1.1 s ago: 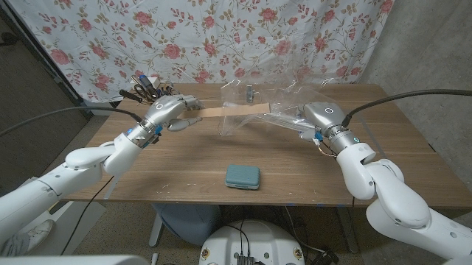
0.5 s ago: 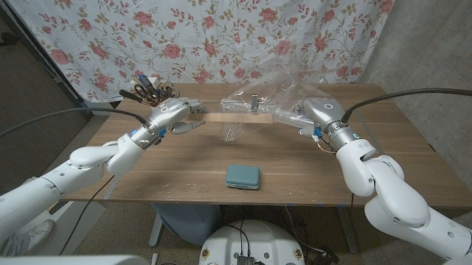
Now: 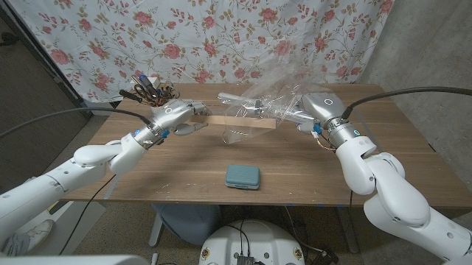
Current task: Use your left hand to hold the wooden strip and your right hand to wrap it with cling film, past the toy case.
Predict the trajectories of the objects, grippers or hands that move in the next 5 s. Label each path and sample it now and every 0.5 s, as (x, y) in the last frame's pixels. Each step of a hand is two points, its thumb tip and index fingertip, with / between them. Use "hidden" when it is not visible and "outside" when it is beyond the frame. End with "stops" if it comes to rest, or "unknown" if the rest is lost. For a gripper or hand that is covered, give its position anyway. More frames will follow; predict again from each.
cling film roll: (268, 108) (264, 106) (260, 103) (256, 100) (252, 97) (251, 95) (249, 93) (246, 92) (243, 94) (240, 97) (238, 100)
left robot hand: (208, 124)/(211, 113) (209, 125)/(211, 112) (210, 125)/(211, 112) (211, 125)/(212, 112) (210, 127)/(210, 114) (211, 129)/(211, 115) (214, 130)/(213, 116) (217, 130)/(218, 117) (219, 129)/(221, 116) stops
right robot hand: (297, 127)/(294, 104) (293, 124)/(291, 101) (289, 122)/(288, 98) (285, 120)/(285, 95) (281, 118)/(281, 92) (280, 117)/(280, 91) (279, 115)/(278, 90) (278, 114)/(277, 90) (278, 116)/(276, 92) (277, 119)/(275, 94) (277, 121)/(274, 97)

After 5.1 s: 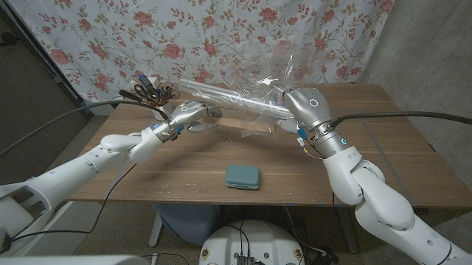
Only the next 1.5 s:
wooden strip: (237, 123) (235, 119) (233, 115) (232, 112)

